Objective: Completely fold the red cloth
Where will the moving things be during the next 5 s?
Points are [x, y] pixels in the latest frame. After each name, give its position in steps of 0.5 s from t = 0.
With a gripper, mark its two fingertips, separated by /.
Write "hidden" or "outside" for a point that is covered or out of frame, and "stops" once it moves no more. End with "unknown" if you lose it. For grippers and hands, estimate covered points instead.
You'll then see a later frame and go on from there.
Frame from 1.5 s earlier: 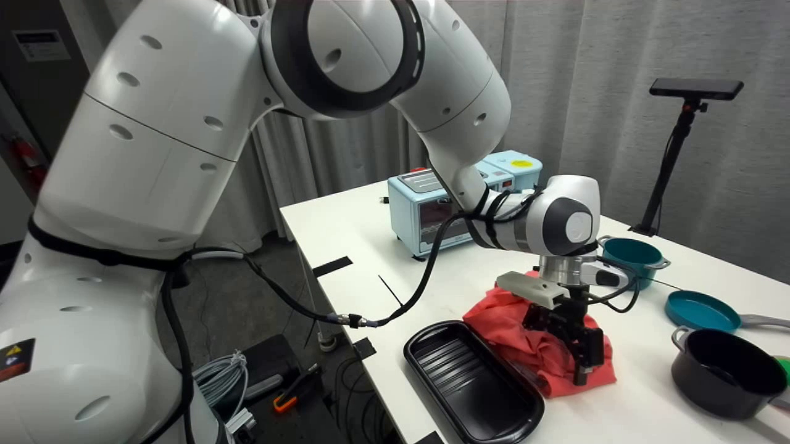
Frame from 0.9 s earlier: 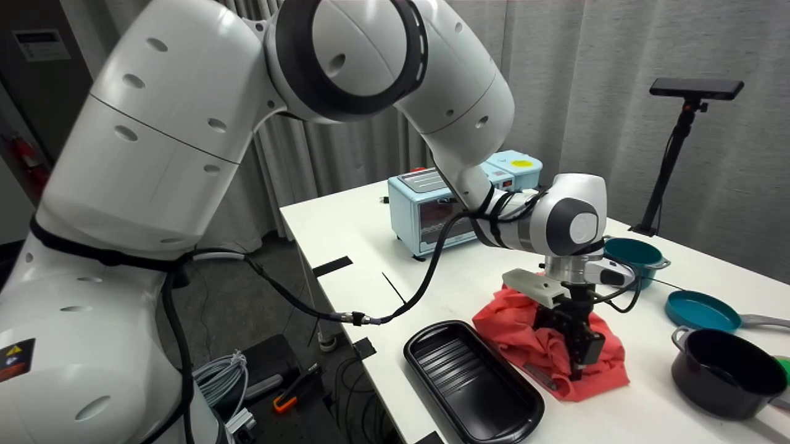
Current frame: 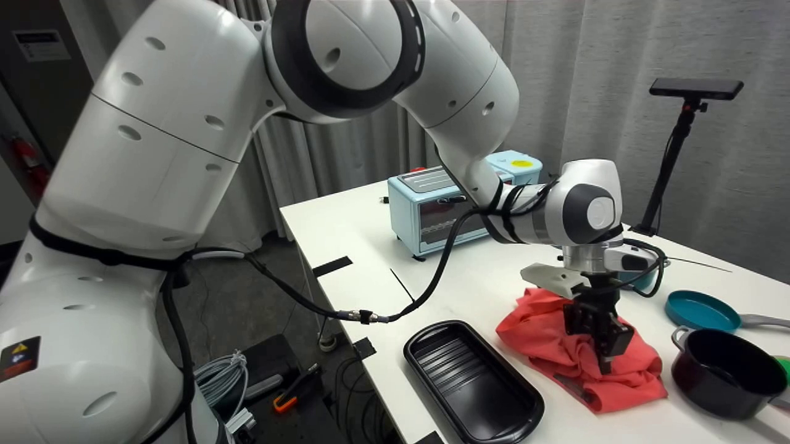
red cloth: [580, 349] [592, 355] [598, 354] [592, 354] [583, 350] [581, 346] [587, 338] [596, 326] [579, 316] [562, 305] [562, 310]
gripper: [603, 372]/[591, 365] [644, 391]/[609, 368] [683, 402]/[643, 369] [679, 428]/[645, 389] [655, 421]/[632, 392] [650, 406]/[644, 399] [652, 384]/[652, 384] [657, 324]/[657, 324] [602, 274]/[602, 274] [558, 276]/[558, 276] [546, 297]/[543, 296]

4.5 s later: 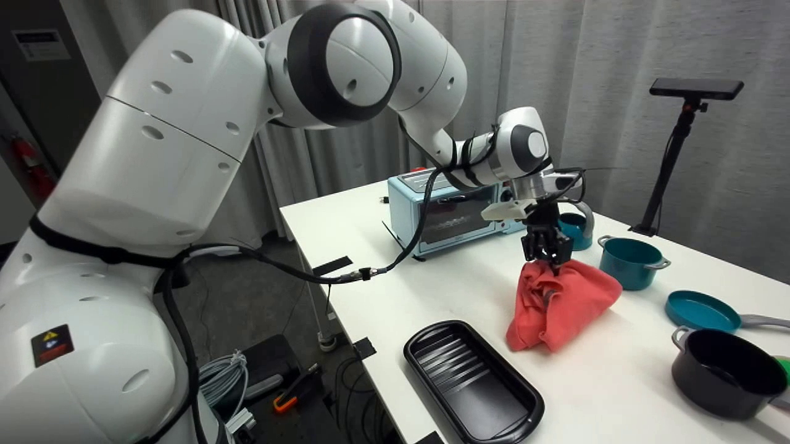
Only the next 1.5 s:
red cloth: [560, 305] [562, 310] [573, 313] [578, 312]
gripper: [556, 277]/[556, 277] [547, 297]/[543, 296] [579, 286]/[557, 281] [631, 242]/[590, 238]

